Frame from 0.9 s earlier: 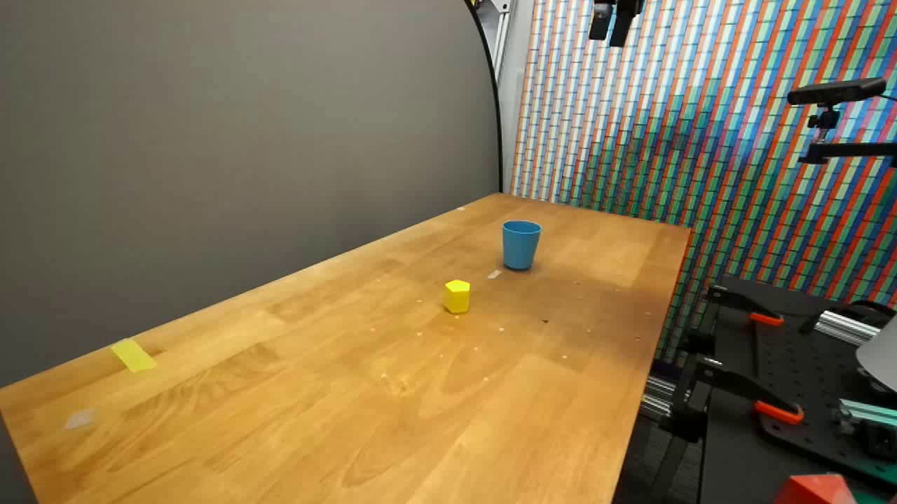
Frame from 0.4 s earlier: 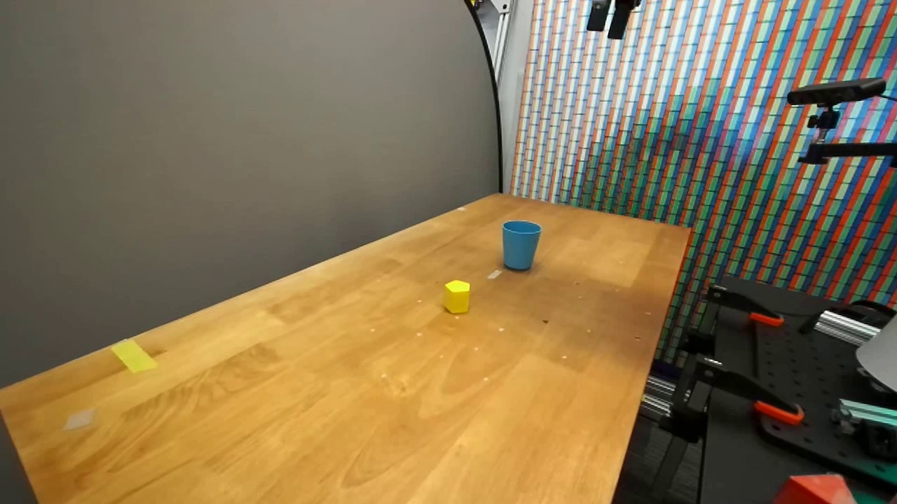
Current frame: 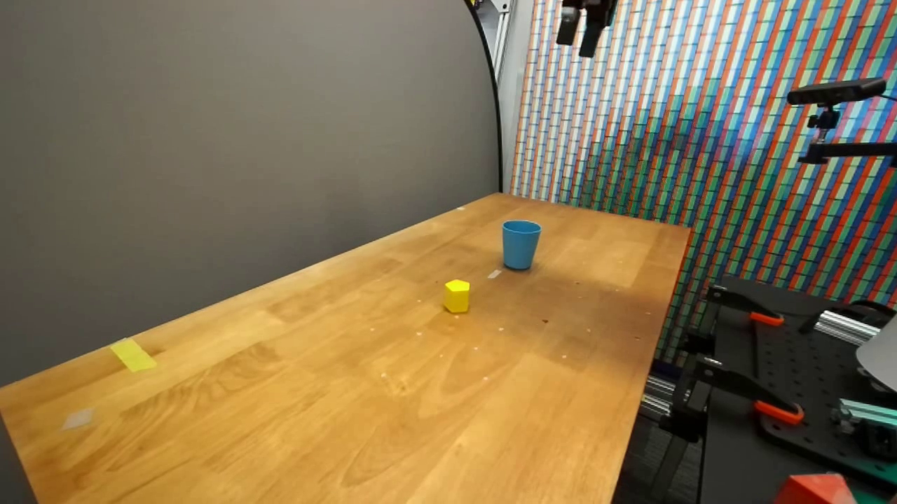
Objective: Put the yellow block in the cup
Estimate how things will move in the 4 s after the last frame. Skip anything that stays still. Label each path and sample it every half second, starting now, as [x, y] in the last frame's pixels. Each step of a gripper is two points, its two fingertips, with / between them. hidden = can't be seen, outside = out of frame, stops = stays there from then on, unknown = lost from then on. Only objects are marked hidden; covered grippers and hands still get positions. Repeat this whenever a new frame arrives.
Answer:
yellow hexagonal block: [457, 297] [457, 297] [457, 297] [458, 293] [459, 290] [465, 274] [494, 211] [513, 168] hidden
black robot gripper: [565, 43]/[586, 55] [467, 134]/[495, 142] [451, 251]/[475, 232] [451, 264]/[472, 248] [451, 277]/[469, 264] [457, 274]/[473, 265] [484, 209]/[503, 203] [504, 173]/[527, 170] [510, 198]/[538, 194]

